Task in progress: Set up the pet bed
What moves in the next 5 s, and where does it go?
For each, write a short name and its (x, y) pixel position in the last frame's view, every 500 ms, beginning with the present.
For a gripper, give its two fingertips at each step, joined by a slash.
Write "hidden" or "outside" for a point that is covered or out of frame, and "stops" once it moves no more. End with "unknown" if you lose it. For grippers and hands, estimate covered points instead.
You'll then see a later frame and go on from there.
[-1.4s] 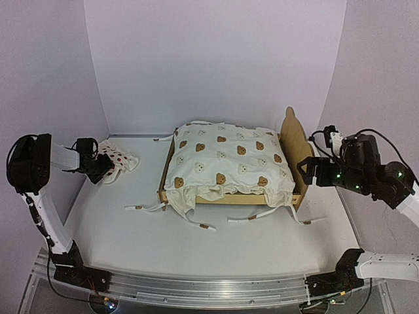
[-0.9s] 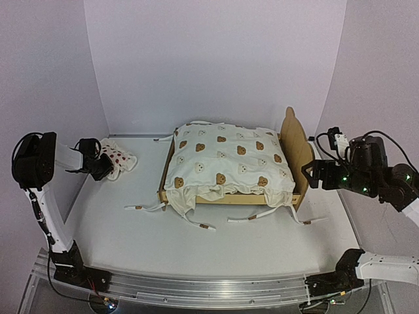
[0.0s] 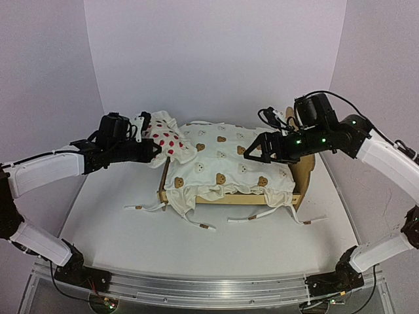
white ruffled pillow with red spots: (168, 139) (200, 149) (212, 157) (214, 158) (227, 155) (251, 148) (274, 141) (279, 145) (279, 148) stops
robot's left gripper: (159, 149)/(160, 149) (192, 163)/(192, 163) (201, 171)/(201, 171) (204, 170)/(204, 170) (193, 162)/(210, 176) (169, 156)/(190, 167) (171, 161)/(190, 172) (175, 166)/(194, 178) (172, 165)/(193, 175) (157, 151)/(183, 158) (124, 140)/(152, 142)
robot's right gripper: (245, 156)/(265, 158) (220, 147)/(239, 154) (216, 144)/(236, 154) (218, 146)/(228, 152) (228, 150)/(229, 150) (259, 119)/(259, 119) (275, 129)/(276, 129) (277, 134)/(283, 134) (274, 122)/(297, 124) (291, 117)/(312, 125) (282, 173)/(292, 181)

